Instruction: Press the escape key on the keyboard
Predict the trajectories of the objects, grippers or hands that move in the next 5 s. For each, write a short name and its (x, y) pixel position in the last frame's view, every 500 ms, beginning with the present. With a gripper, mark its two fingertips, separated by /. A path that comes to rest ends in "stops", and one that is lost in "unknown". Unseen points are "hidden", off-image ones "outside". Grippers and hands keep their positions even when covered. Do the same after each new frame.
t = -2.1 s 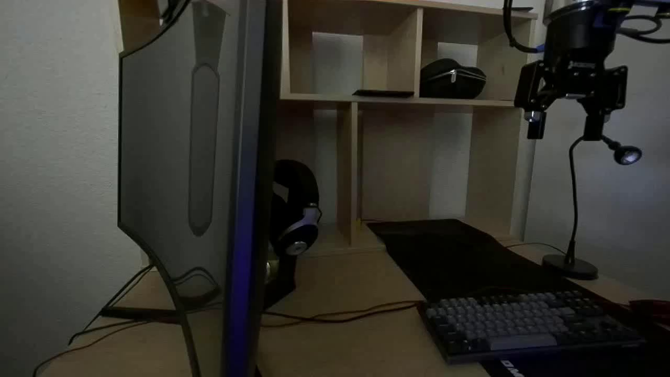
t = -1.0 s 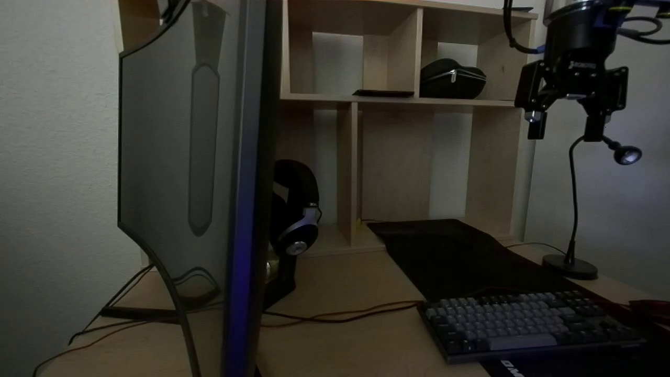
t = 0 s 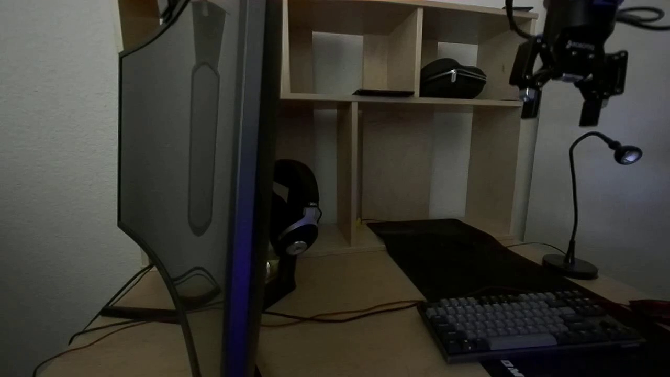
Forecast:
gripper: (584, 124)/(531, 117) (583, 74)/(531, 65) (582, 81)/(530, 73) (529, 143)/(476, 138) (512, 155)/(461, 148) (479, 184)/(431, 175) (461, 213)/(415, 203) (447, 237)/(403, 226) (437, 263)/(394, 250) (428, 273)/(387, 261) (426, 285)/(385, 272)

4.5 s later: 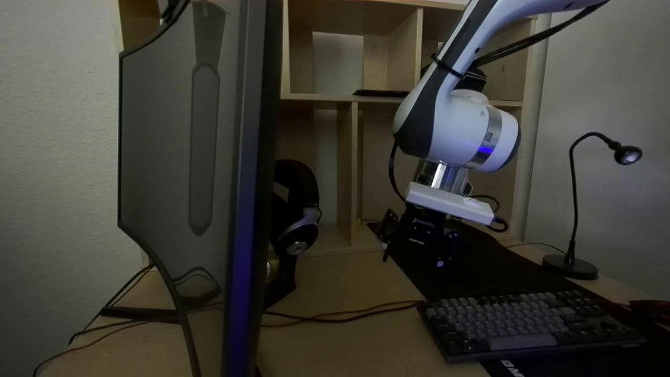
gripper: (428, 273)/(387, 261) (426, 286)/(385, 272) (425, 287)/(385, 273) (425, 287)/(385, 274) (430, 295)/(388, 282) (429, 294)/(387, 281) (428, 291)/(387, 278) (434, 294)/(392, 282) (434, 294)/(392, 282) (433, 301)/(390, 288) (424, 304)/(383, 290)

